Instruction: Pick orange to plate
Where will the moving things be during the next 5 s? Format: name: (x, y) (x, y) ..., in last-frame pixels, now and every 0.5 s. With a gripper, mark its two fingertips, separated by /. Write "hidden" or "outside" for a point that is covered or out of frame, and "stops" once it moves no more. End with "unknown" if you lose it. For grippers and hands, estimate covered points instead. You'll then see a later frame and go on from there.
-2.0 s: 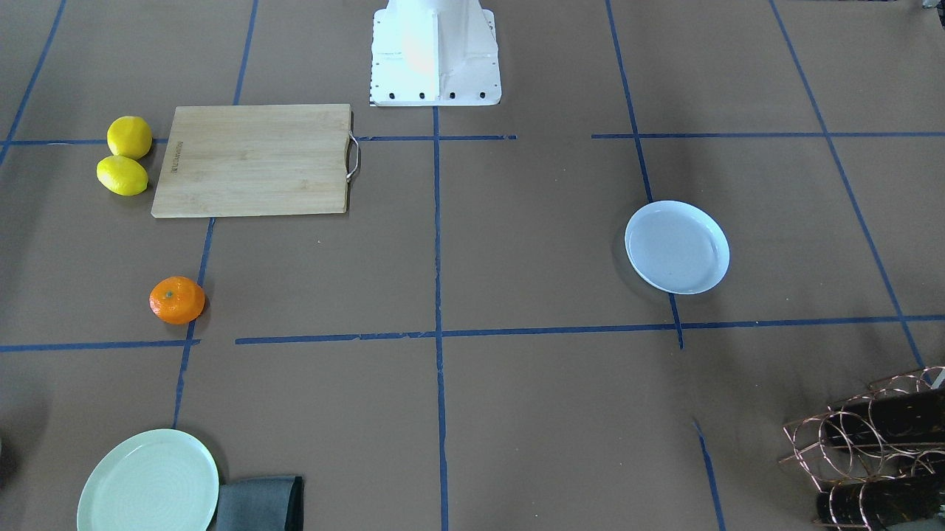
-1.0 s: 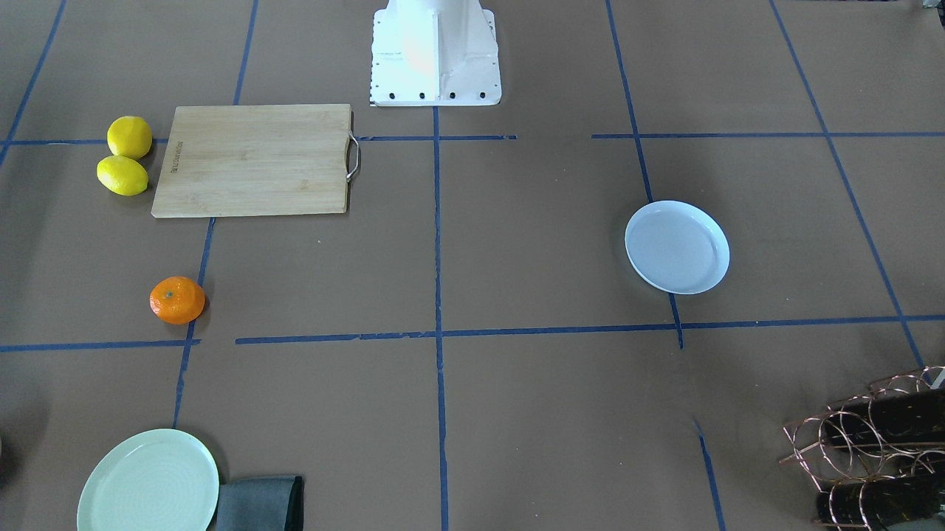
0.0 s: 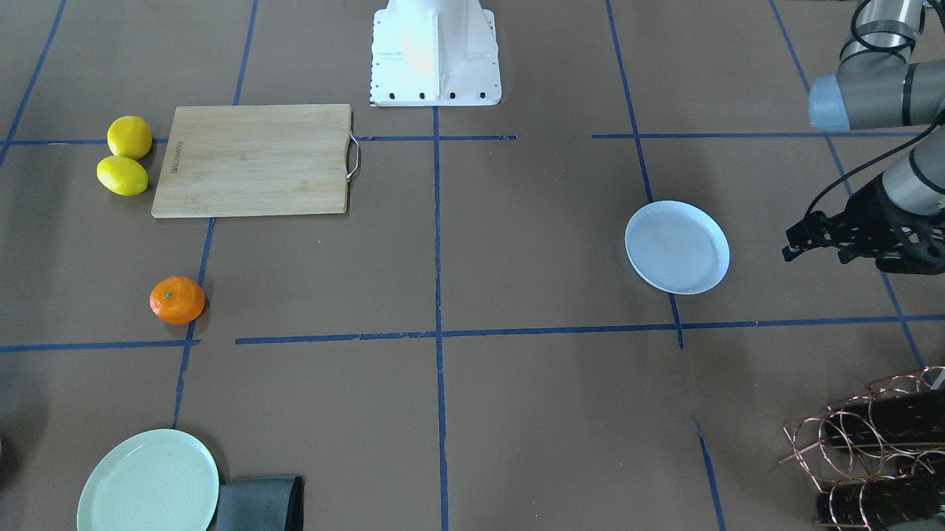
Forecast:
light blue plate: (676, 246) (676, 246) (676, 246) (676, 246) (676, 246) (675, 248) (678, 252) (689, 260) (631, 268) (535, 269) (445, 261)
robot's left gripper: (837, 259)/(785, 256) (774, 246)/(729, 249) (761, 245)/(717, 248) (746, 246)/(703, 249) (733, 248)/(704, 249) (721, 248)/(713, 249) (721, 243)/(720, 243) (754, 240)/(752, 240) (710, 266)/(709, 266) (566, 241)/(564, 241) (495, 242)/(493, 242)

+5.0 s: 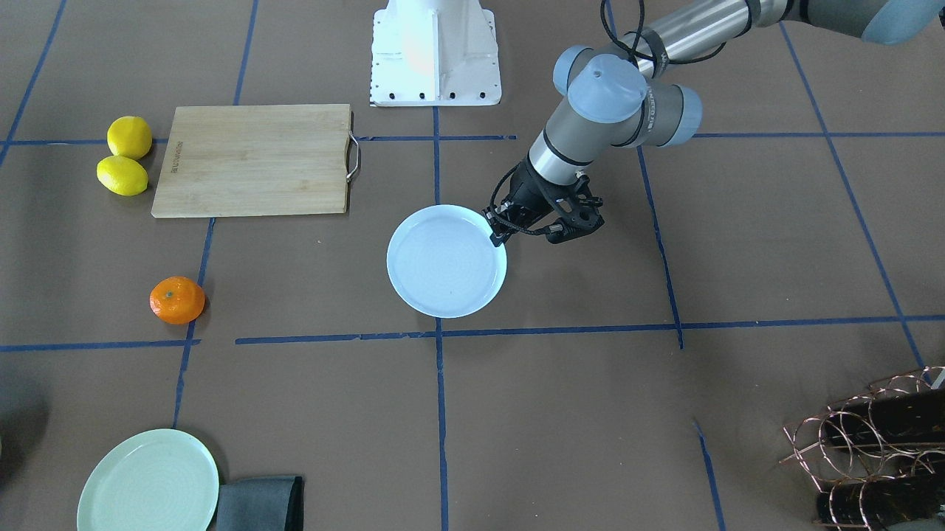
orange: (177, 299) (177, 299) (177, 299) (177, 299) (177, 299) (177, 299) (177, 299) (177, 299) (177, 299) (181, 300) (200, 298)
robot's left gripper: (496, 241)/(495, 241) (483, 240)/(482, 241) (493, 241)/(482, 243) (532, 243)/(490, 251) (584, 240)/(533, 246) (668, 231)/(607, 237) (741, 222)/(673, 228) stops
robot's right gripper: outside outside outside outside (18, 224)/outside (112, 249)/(49, 263) (178, 275)/(117, 289) (199, 288)/(140, 303) (203, 291)/(146, 305) (210, 296)/(156, 310) (219, 297)/(174, 309)

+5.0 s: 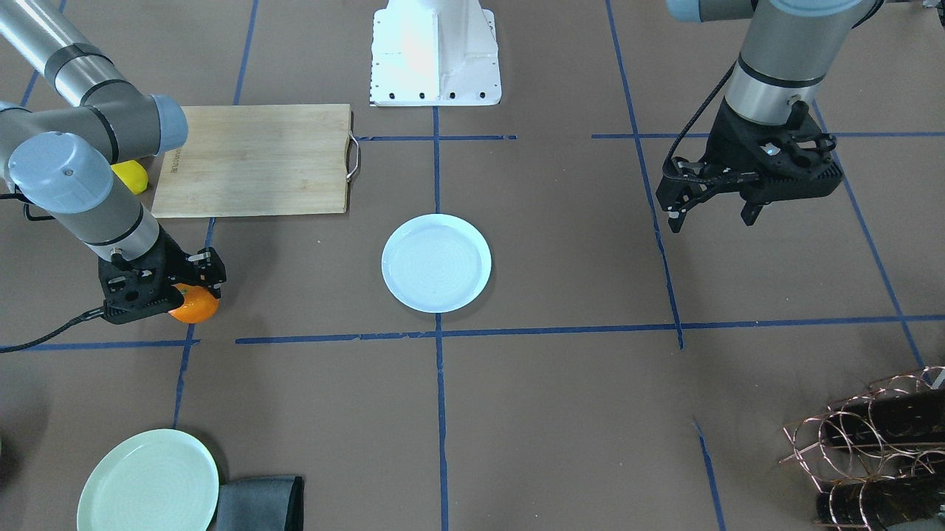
orange: (193, 299) (279, 284) (364, 268) (415, 251) (428, 256) stops
robot's left gripper: (743, 222)/(676, 227) (776, 228)/(704, 227) (856, 234)/(780, 225) (897, 238)/(819, 230) (907, 240)/(829, 233) (910, 243)/(832, 235) (943, 244)/(861, 235) outside outside outside outside
robot's right gripper: (217, 297)/(171, 310) (279, 288)/(232, 301) (388, 266)/(344, 274) (439, 249)/(398, 256) (451, 253)/(411, 260) (463, 256)/(412, 264) (455, 257)/(399, 266) (362, 232)/(295, 242) (191, 234)/(116, 249) (7, 252)/outside outside

